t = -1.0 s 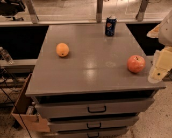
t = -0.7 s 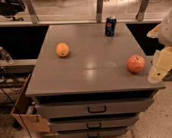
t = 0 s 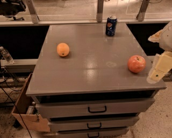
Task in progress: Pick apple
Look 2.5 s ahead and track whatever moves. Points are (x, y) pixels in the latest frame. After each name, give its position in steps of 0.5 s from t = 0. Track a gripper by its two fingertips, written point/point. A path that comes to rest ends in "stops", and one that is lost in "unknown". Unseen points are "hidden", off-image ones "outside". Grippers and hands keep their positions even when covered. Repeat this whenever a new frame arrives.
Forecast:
robot gripper: (150, 81)/(149, 39) (144, 83)/(146, 48) (139, 83)/(144, 54) (134, 79)/(141, 56) (131, 73)/(136, 58) (130, 69)/(134, 59)

